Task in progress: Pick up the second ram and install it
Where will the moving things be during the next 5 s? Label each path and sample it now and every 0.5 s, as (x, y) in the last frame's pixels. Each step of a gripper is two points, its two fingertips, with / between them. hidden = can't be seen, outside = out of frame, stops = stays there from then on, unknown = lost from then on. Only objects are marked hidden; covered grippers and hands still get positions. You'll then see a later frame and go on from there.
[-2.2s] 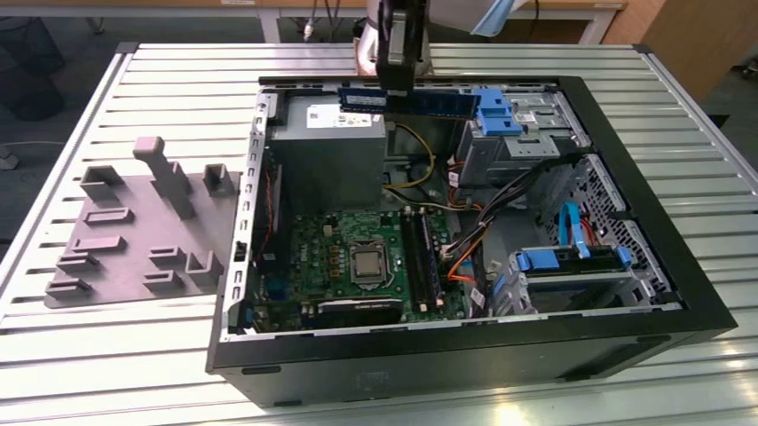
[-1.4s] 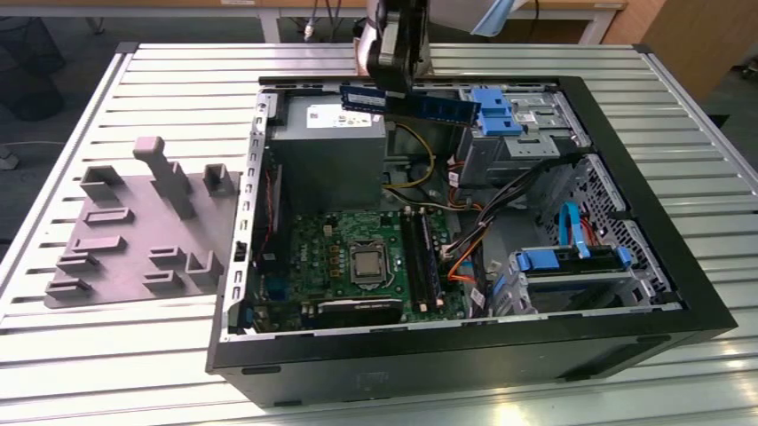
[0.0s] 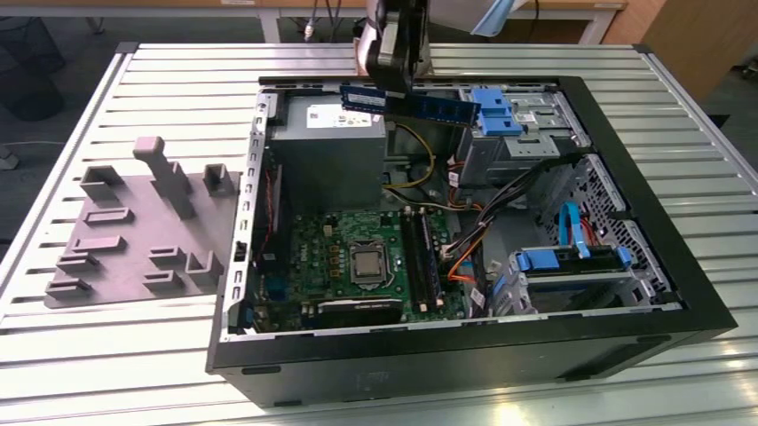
blue RAM stick: (410, 105) (410, 105) (409, 106) (409, 108) (408, 110) (408, 112) (407, 113) (406, 115) stops

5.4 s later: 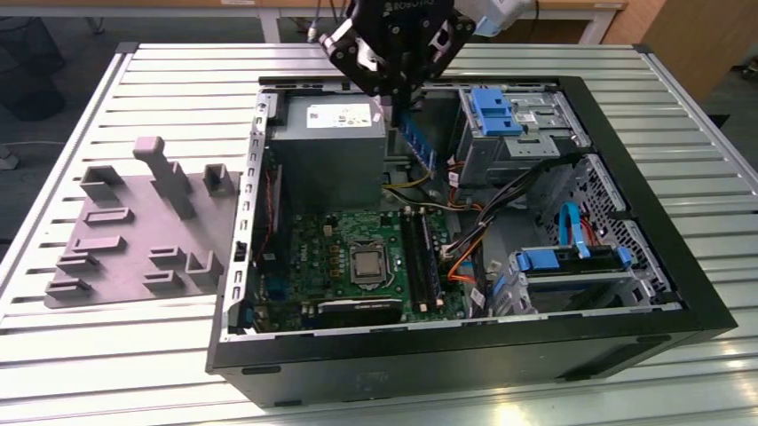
blue RAM stick: (403, 122) (401, 122) (400, 123) (400, 123) (400, 124) (399, 124) (399, 124) (399, 124) (399, 129) (400, 134) (401, 142)
gripper: (398, 130)/(394, 131) (398, 131)/(393, 132) (397, 132)/(393, 133) (396, 133)/(392, 133) (396, 133)/(392, 133) (396, 133)/(392, 133) (396, 133)/(392, 133) (396, 129)/(391, 129) (395, 131)/(391, 131) (396, 139)/(392, 140) (399, 145)/(395, 146)

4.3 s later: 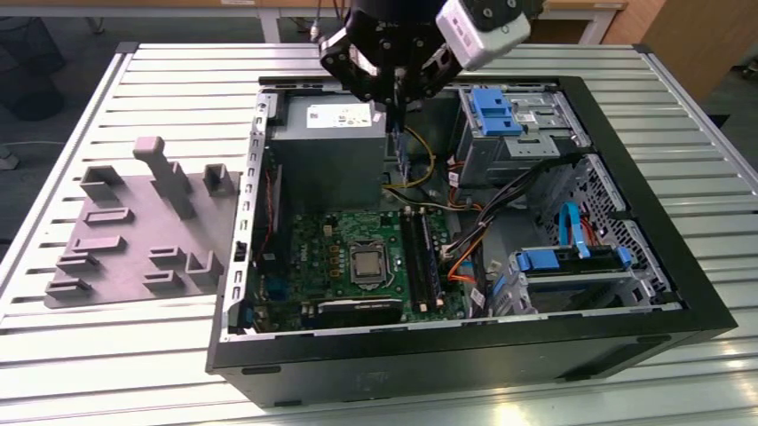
blue RAM stick: (399, 131) (400, 139) (402, 147) (402, 149) (403, 151) (403, 152) (403, 153) (403, 160) (404, 168) (405, 176) (406, 180)
gripper: (396, 136)/(391, 136) (397, 143)/(393, 144) (400, 149)/(395, 149) (400, 153)/(396, 153) (400, 153)/(396, 153) (400, 153)/(396, 153) (401, 155)/(396, 155) (402, 162)/(398, 162) (404, 169)/(400, 170) (405, 178)/(401, 178) (405, 179)/(401, 179)

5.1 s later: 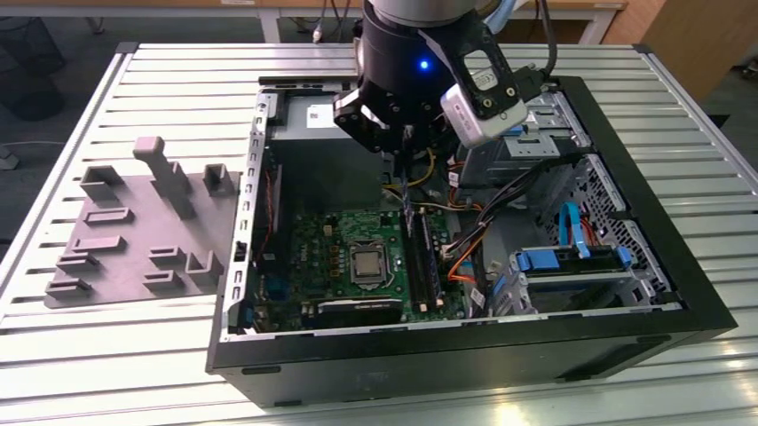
blue RAM stick: (406, 181) (406, 182) (406, 183) (406, 187) (406, 189) (406, 189) (406, 192) (405, 196) (405, 201) (405, 205) (407, 208)
gripper: (405, 179)/(401, 179) (405, 179)/(401, 180) (405, 182)/(401, 182) (405, 186)/(401, 186) (405, 186)/(401, 187) (405, 187)/(401, 187) (405, 190)/(401, 190) (404, 194)/(400, 194) stops

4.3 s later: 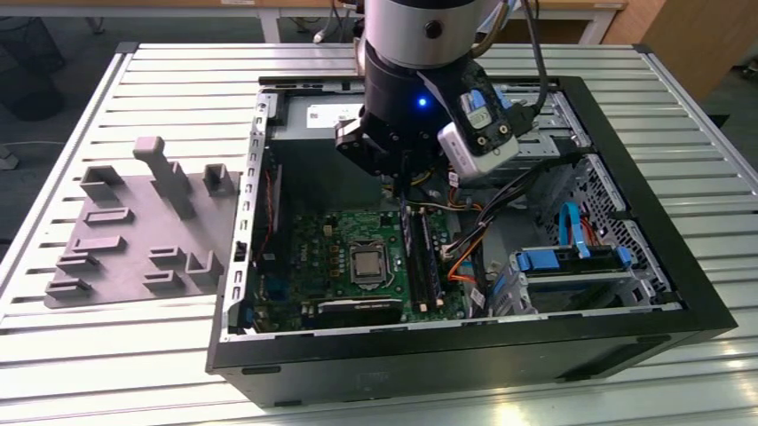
blue RAM stick: (405, 204) (406, 207) (407, 210) (408, 213) (409, 216) (410, 219) (410, 220) (410, 222) (410, 223) (410, 226) (410, 231)
gripper: (405, 199)/(401, 199) (405, 200)/(401, 200) (405, 200)/(401, 200) (406, 202)/(402, 202) (409, 207)/(405, 207) (412, 212)/(408, 213) (412, 215)/(408, 215) (412, 215)/(408, 215) (412, 215)/(408, 215) (412, 217)/(408, 218) (411, 222)/(408, 222)

